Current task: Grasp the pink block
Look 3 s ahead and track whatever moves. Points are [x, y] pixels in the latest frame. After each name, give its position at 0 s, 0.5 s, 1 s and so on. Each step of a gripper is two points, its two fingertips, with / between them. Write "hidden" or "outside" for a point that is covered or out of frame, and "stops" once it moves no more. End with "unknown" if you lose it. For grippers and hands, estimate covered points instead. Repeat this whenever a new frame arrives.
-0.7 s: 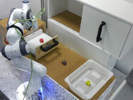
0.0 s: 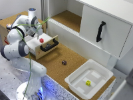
pink block: [42, 40] [42, 40] [42, 40] [42, 41] [42, 41] [43, 39] [44, 36]
gripper: [38, 36]/[33, 32] [40, 38]/[35, 35] [43, 39]/[37, 36] [45, 40]/[39, 37] [45, 40]/[41, 38] [45, 38]/[43, 37] [47, 34]/[45, 33]

